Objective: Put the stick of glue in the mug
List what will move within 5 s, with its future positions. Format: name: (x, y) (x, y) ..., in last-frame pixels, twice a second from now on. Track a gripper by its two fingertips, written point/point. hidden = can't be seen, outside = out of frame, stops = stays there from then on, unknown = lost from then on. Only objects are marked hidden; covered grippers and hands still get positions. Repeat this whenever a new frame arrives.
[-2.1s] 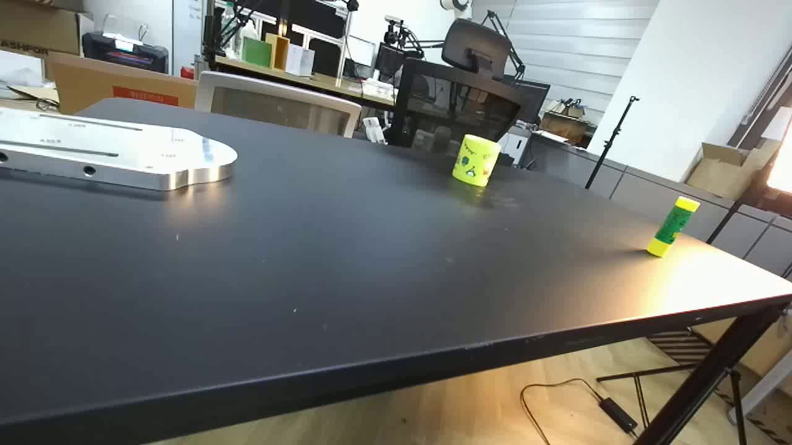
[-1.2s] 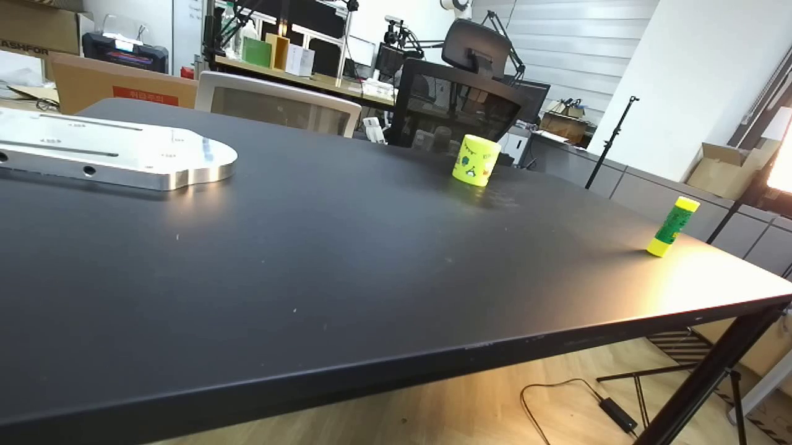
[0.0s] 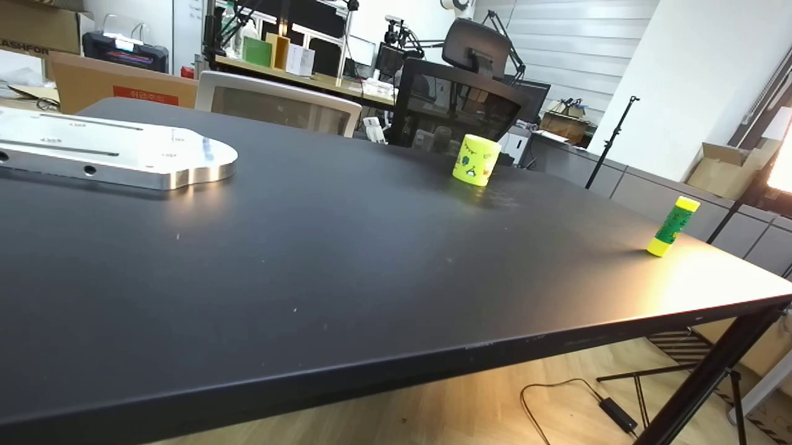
gripper: outside outside (787, 71)/(784, 65) (768, 107)/(758, 102) (767, 110)/(757, 104) (746, 131)/(733, 121) (722, 160)/(707, 154) (706, 185)/(689, 183) (704, 202)/(687, 201) (697, 214)/(686, 213) (694, 219)/(691, 219)

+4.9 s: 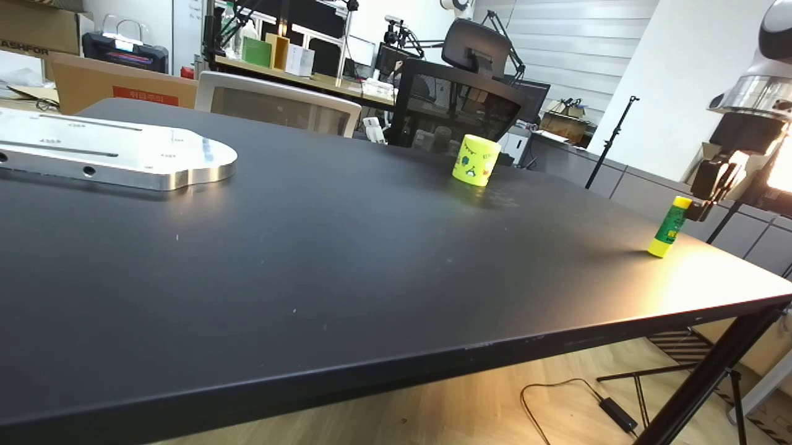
green and yellow glue stick: (669, 226) (671, 227) (671, 227) (674, 227) (674, 229) (677, 230) (688, 209) (696, 181) (705, 162) stops
gripper: (695, 219)/(690, 219) (695, 220)/(693, 220) (704, 221)/(694, 220) (701, 208)/(685, 209) (691, 210)/(680, 211) (697, 218)/(692, 218) (708, 200)/(703, 200) (716, 165)/(711, 165) (728, 146)/(724, 146) stops

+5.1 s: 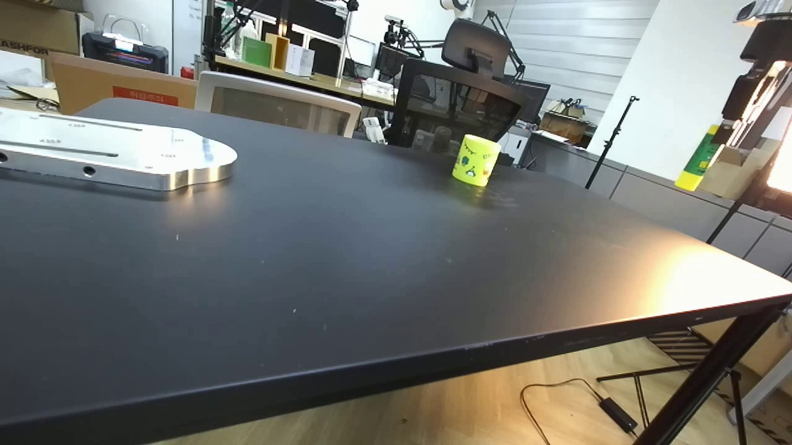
green and yellow glue stick: (700, 158) (654, 127) (596, 97) (545, 80) (527, 75) (522, 74) (517, 73) (510, 79) (504, 92) (498, 110) (492, 125)
gripper: (722, 142)/(718, 142) (680, 114)/(676, 114) (613, 84)/(608, 83) (556, 66)/(550, 65) (546, 65)/(540, 63) (546, 65)/(540, 63) (538, 64)/(533, 63) (528, 68)/(522, 66) (518, 81)/(513, 79) (512, 102)/(507, 100) (504, 119)/(498, 117)

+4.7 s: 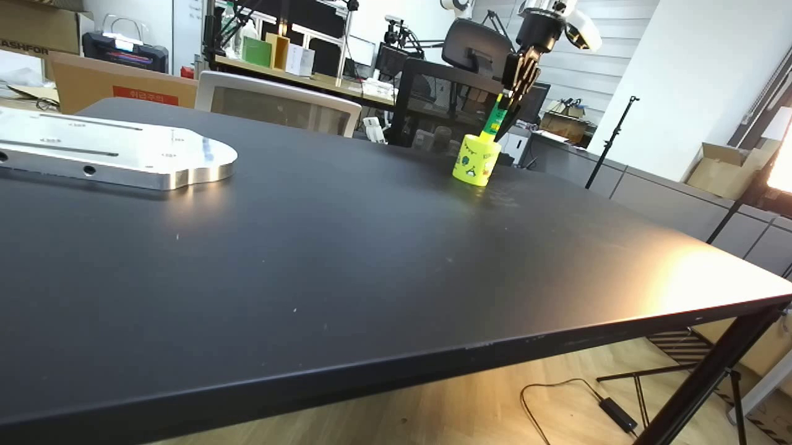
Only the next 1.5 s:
green and yellow glue stick: (495, 119) (490, 131) (485, 144) (484, 152)
gripper: (508, 111)/(502, 109) (501, 127)/(496, 126) (498, 135)/(493, 134) (501, 113)/(491, 111)

